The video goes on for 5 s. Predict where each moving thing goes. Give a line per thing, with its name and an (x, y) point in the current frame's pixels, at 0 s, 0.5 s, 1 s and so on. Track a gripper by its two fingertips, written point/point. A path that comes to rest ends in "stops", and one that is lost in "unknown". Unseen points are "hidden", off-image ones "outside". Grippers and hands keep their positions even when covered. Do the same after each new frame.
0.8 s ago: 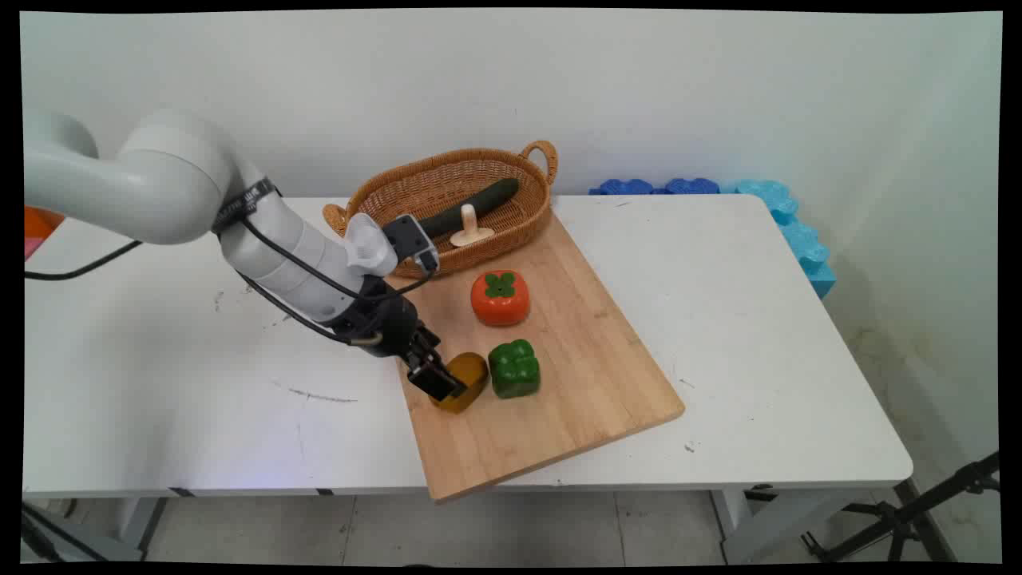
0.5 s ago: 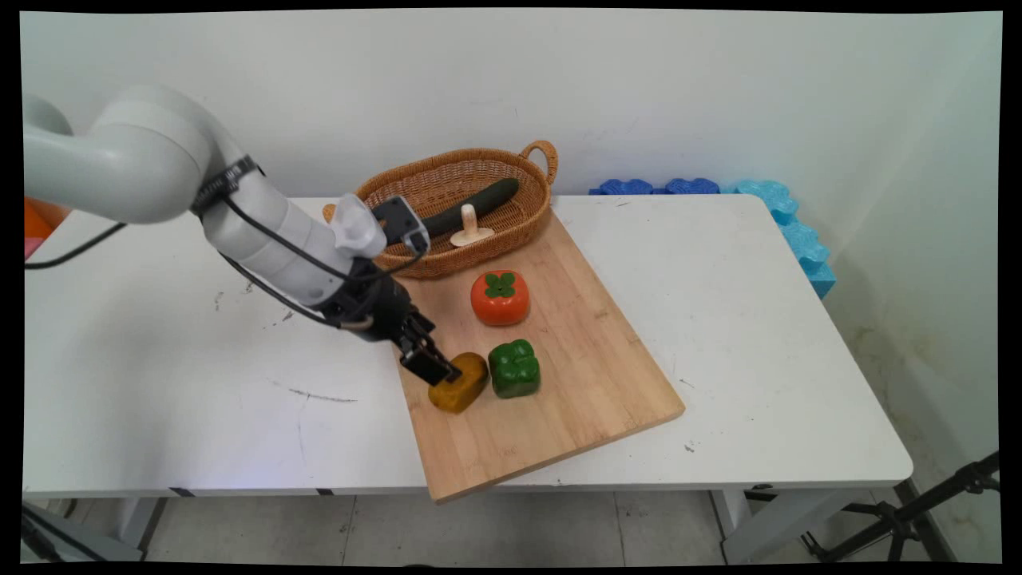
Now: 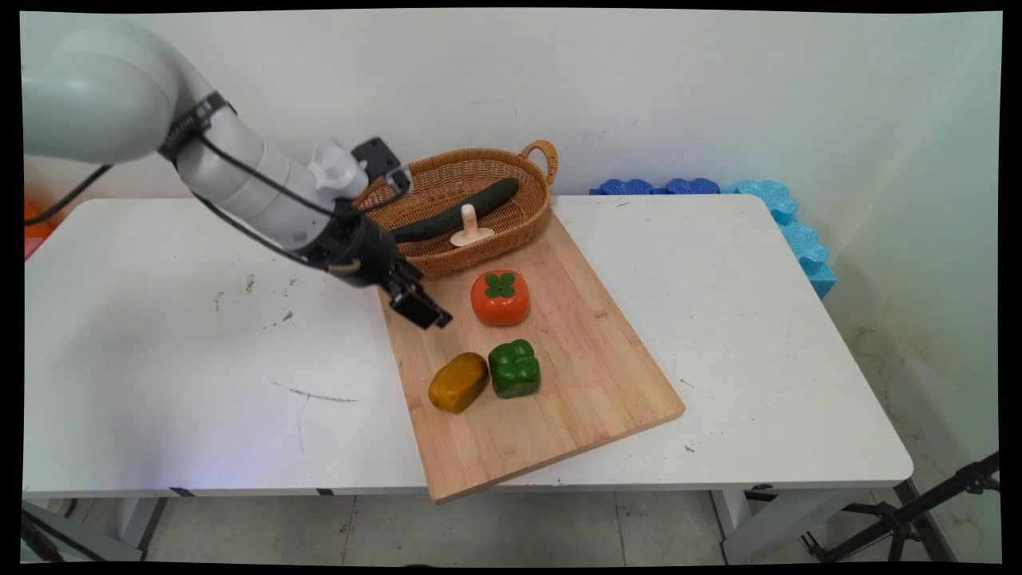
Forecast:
dark green cucumber: (447, 219) (447, 219) (447, 219) (447, 219) (446, 218) (444, 216) (442, 210) (439, 193) (434, 182) (429, 175) (438, 204)
black robot gripper: (426, 326)/(447, 321) (420, 248)/(438, 242) (422, 239)/(436, 232) (423, 235)/(435, 228) (424, 231)/(433, 224) (420, 230)/(428, 220) (417, 223)/(425, 212) (417, 204)/(425, 193) (411, 193)/(419, 182) (402, 189)/(410, 177) (402, 220)/(412, 204)

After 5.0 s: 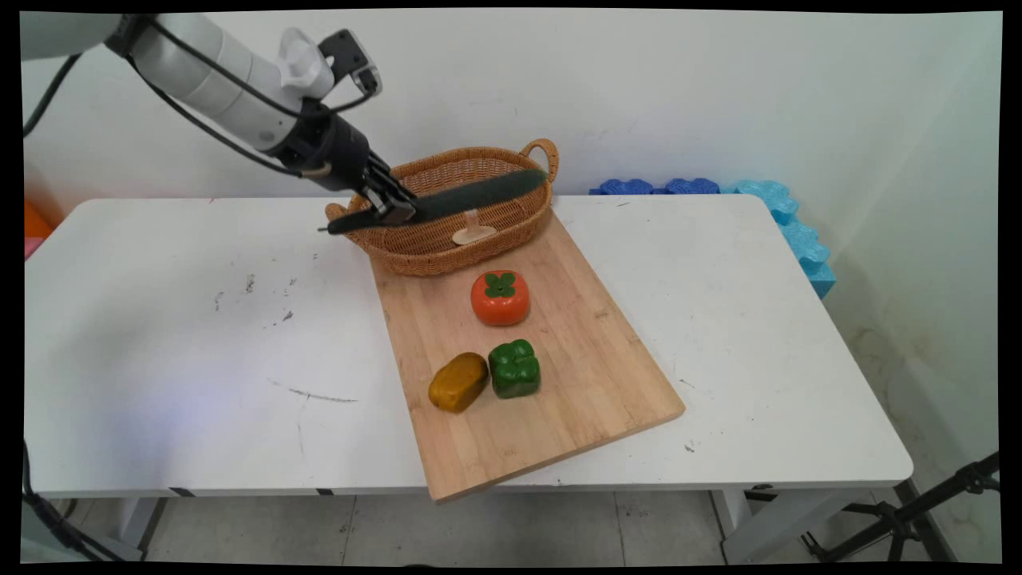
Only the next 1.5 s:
dark green cucumber: (438, 204) (447, 230) (449, 254) (451, 278)
black robot gripper: (402, 220)/(412, 204) (414, 247)/(424, 233) (416, 273)/(427, 257) (418, 298)/(429, 280)

